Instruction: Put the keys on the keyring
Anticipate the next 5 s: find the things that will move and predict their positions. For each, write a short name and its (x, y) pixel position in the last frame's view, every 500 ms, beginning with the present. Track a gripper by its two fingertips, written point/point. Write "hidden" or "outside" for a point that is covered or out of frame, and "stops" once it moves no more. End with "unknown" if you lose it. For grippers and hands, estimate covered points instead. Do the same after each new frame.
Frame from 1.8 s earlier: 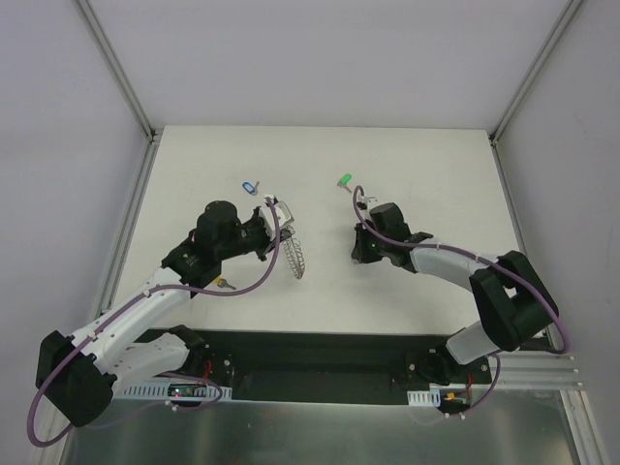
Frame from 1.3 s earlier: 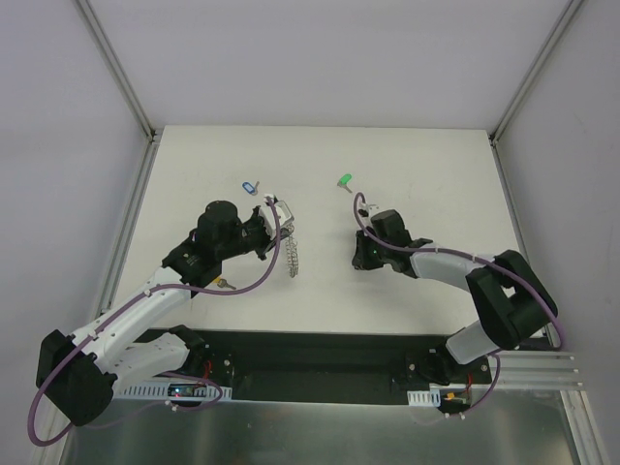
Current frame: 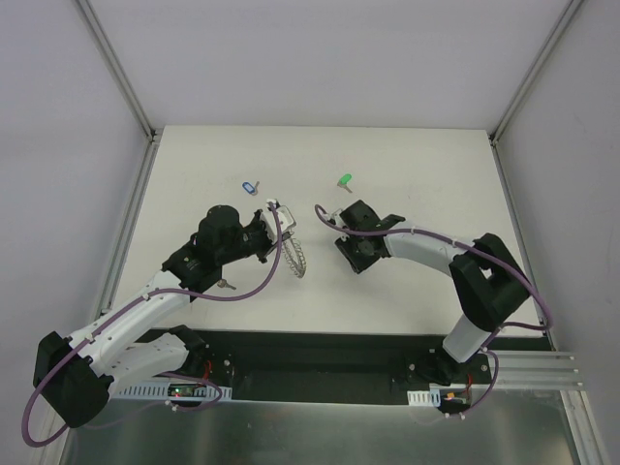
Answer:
large metal keyring with wire loops: (294, 254) (294, 253) (295, 253) (294, 251) (294, 252) (294, 253) (290, 252) (288, 253) (290, 254) (291, 255) (310, 250)
key with blue tag: hidden hidden hidden hidden hidden hidden hidden hidden hidden (346, 252) (350, 231)
robot's left gripper: (291, 232)/(292, 233) (291, 232)/(292, 233) (292, 233)/(292, 234) (290, 231)/(290, 232) (289, 230)/(290, 231) (289, 230)/(290, 231) (287, 231)/(288, 232) (287, 231)/(288, 232) (287, 231)/(288, 232) (290, 233)/(290, 234) (310, 230)/(310, 231)
robot's right gripper: (355, 269)/(360, 265) (356, 260)/(362, 255) (354, 257)/(359, 254) (356, 263)/(360, 259) (355, 261)/(360, 258) (355, 261)/(360, 258) (355, 261)/(359, 258) (354, 261)/(357, 259) (354, 260)/(354, 260) (354, 251)/(354, 251) (355, 224)/(355, 224)

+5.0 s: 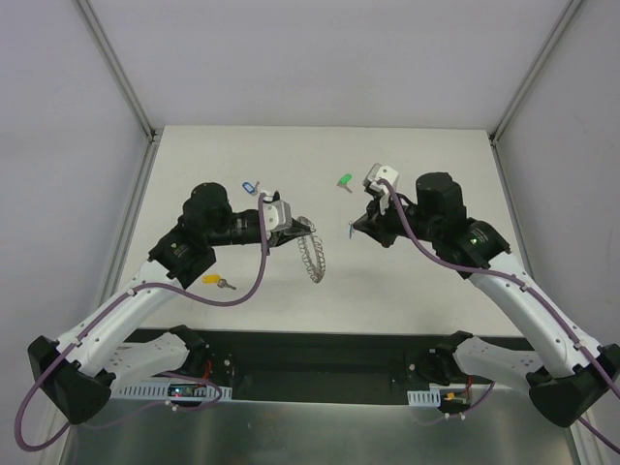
large metal keyring with wire loops: (311, 250) (314, 252) (318, 255) (317, 258) (318, 261) (317, 259) stops
key with blue tag: (351, 230) (341, 240) (330, 251) (327, 249) (326, 247) (324, 247) (324, 245) stops
robot's left gripper: (312, 228)/(312, 230) (320, 240)/(320, 241) (320, 240)/(320, 242) (317, 239)/(317, 241) (317, 239)/(317, 241) (317, 237)/(317, 239) stops
robot's right gripper: (354, 225)/(354, 225) (349, 228)/(349, 228) (334, 243)/(334, 243) (330, 243)/(330, 243) (329, 241)/(329, 241) (328, 240)/(328, 239) stops

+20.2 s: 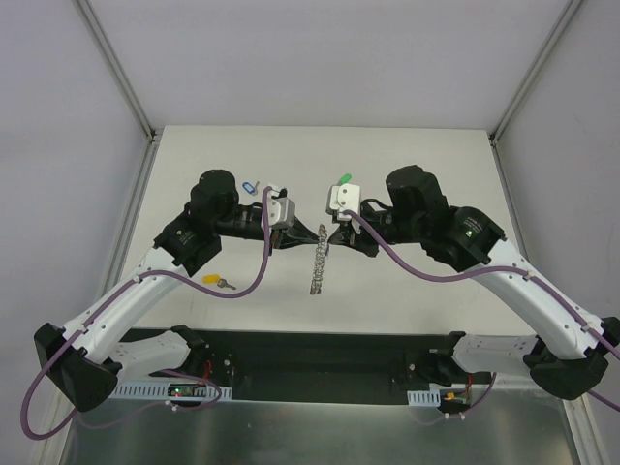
large metal keyring with wire loops: (319, 260) (320, 259) (320, 262) (319, 264) (319, 259) (318, 259) (317, 259) (306, 260) (287, 267) (281, 263) (281, 264)
key with blue tag: (327, 249) (327, 248) (324, 248) (325, 248) (330, 247) (327, 249) (325, 252) (342, 258) (369, 272) (355, 265) (347, 263)
robot's left gripper: (321, 238)/(321, 239) (321, 239)/(321, 240) (321, 239)/(321, 241) (322, 242)/(322, 244) (320, 242)/(320, 243) (320, 242)/(320, 244) (320, 242)/(320, 243) (312, 240)/(313, 241) (287, 246)/(287, 247) (276, 244)/(276, 245) (276, 244)/(277, 245)
robot's right gripper: (330, 240)/(330, 240) (329, 240)/(329, 240) (327, 240)/(327, 240) (322, 240)/(322, 240) (331, 240)/(331, 240) (331, 241)/(331, 241) (328, 243)/(328, 243) (339, 239)/(339, 239) (374, 268)/(374, 268) (348, 257)/(348, 257) (339, 257)/(340, 256)

